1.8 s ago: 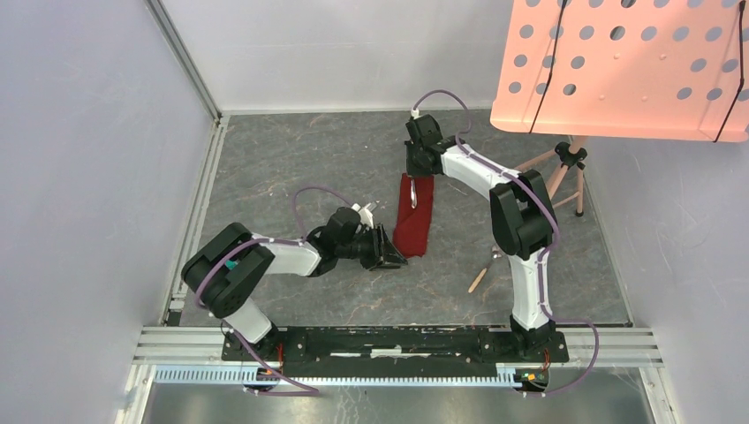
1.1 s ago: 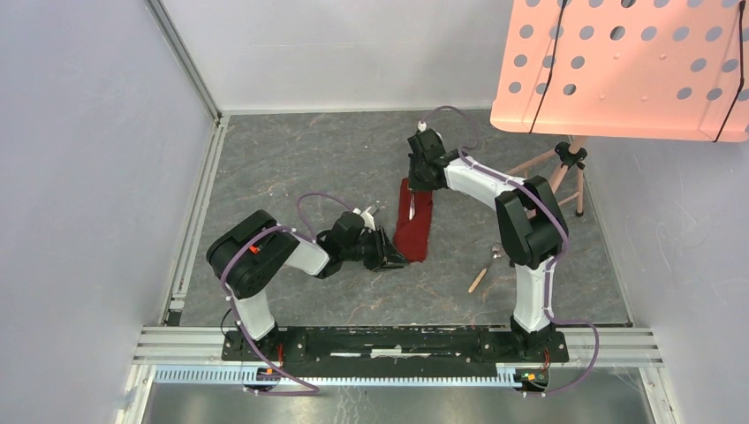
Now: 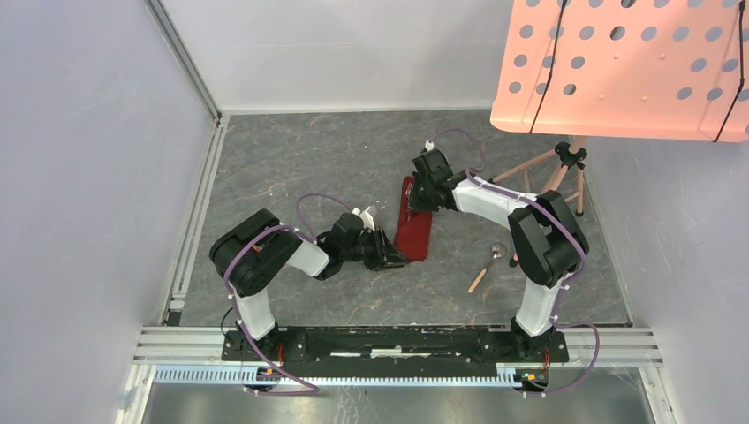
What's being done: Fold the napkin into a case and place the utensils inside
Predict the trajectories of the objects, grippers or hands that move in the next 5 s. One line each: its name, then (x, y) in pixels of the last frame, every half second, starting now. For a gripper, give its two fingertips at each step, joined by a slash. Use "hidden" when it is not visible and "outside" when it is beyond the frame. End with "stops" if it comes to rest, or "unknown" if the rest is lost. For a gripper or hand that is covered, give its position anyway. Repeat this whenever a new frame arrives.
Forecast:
wooden-handled spoon: (486, 268) (486, 268) (486, 268) (486, 268) (486, 268) (486, 268) (486, 268) (486, 268) (477, 266) (450, 258) (423, 250)
robot's left gripper: (404, 262)/(407, 260) (404, 263)/(407, 261) (403, 263)/(407, 261) (403, 263)/(406, 261) (403, 263)/(406, 261) (403, 263)/(406, 261) (403, 263)/(406, 261) (401, 264)/(406, 261) (393, 265)/(402, 260) (379, 253)/(392, 252) (384, 250)/(395, 250)
robot's right gripper: (410, 208)/(410, 208) (405, 211)/(407, 211) (404, 209)/(409, 210) (404, 211)/(406, 211) (407, 209)/(407, 209) (410, 213)/(410, 213) (407, 213)/(412, 214) (412, 197)/(433, 198) (480, 249)/(507, 254) (485, 263)/(494, 266) (449, 245)/(449, 245)

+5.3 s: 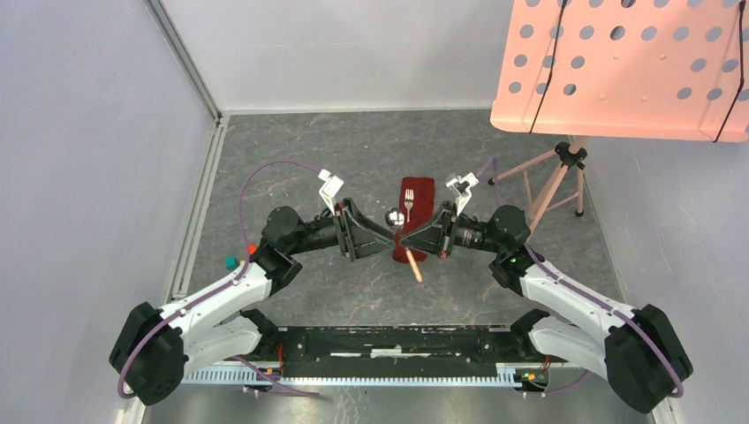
wooden-handled spoon: (405, 245) (395, 248) (377, 247) (353, 246) (341, 247) (344, 239) (364, 221) (408, 190) (414, 183) (418, 186) (420, 191)
robot's left gripper: (394, 234)/(395, 243) (386, 223)/(387, 228) (379, 217)/(379, 217) (340, 206)/(340, 206) (333, 211)/(333, 211) (331, 210)/(331, 210) (330, 216)/(347, 200) (383, 246)/(400, 238) (419, 269)/(426, 267) (411, 272)/(419, 270) (411, 270)/(418, 267)
robot's right gripper: (400, 240)/(400, 240) (392, 255)/(392, 255) (378, 241)/(383, 231) (347, 242)/(366, 224) (332, 238)/(346, 226) (337, 229)/(337, 229) (358, 215)/(358, 215) (410, 180)/(410, 180) (418, 171)/(418, 171) (426, 175)/(426, 175) (426, 182)/(426, 182)

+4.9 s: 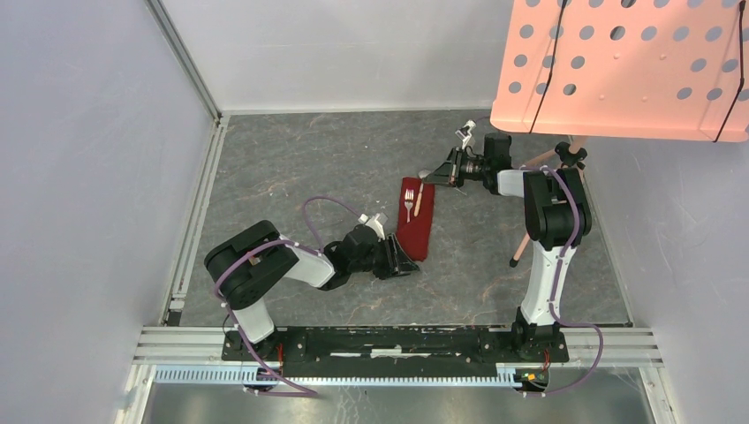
wooden-handled spoon: (420, 191) (420, 191) (420, 191) (421, 190) (422, 185) (413, 180) (384, 176) (381, 195) (380, 199) (385, 202) (393, 186)
robot's left gripper: (411, 270)/(418, 267) (410, 270)/(418, 267) (410, 270)/(419, 267) (410, 270)/(418, 267) (409, 270)/(418, 266) (404, 271)/(416, 269) (375, 212)/(397, 210) (377, 213)/(388, 212) (386, 211)/(386, 211) (393, 212)/(393, 212) (393, 216)/(393, 216)
robot's right gripper: (425, 180)/(425, 180) (423, 176)/(437, 178) (421, 172)/(436, 173) (422, 172)/(429, 176) (419, 169)/(419, 169) (418, 148)/(418, 148) (380, 151)/(380, 151) (375, 167)/(375, 167) (377, 175)/(387, 174) (383, 195)/(384, 192) (384, 196)/(384, 196)

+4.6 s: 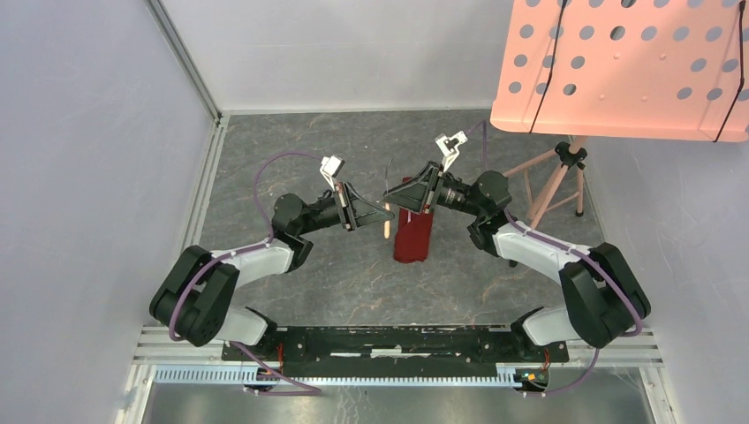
wooden-handled spoon: (387, 204) (395, 180) (410, 170) (427, 181) (426, 184) (424, 185) (423, 189) (421, 200) (418, 210) stops
robot's left gripper: (393, 214)/(393, 214) (392, 216)/(392, 216) (389, 254)/(397, 252) (409, 276)/(412, 276) (414, 270)/(417, 270) (414, 269)/(417, 268) (415, 266)/(418, 265) (415, 265)/(418, 264) (415, 265)/(418, 264) (414, 265)/(417, 264) (407, 267)/(416, 266)
robot's right gripper: (384, 196)/(385, 194) (384, 195)/(384, 195) (411, 159)/(411, 159) (430, 175)/(430, 175) (428, 180)/(428, 180) (426, 181)/(426, 181) (424, 193)/(424, 193) (423, 205)/(423, 205) (421, 214)/(421, 214) (418, 214)/(424, 215) (419, 187)/(431, 187)

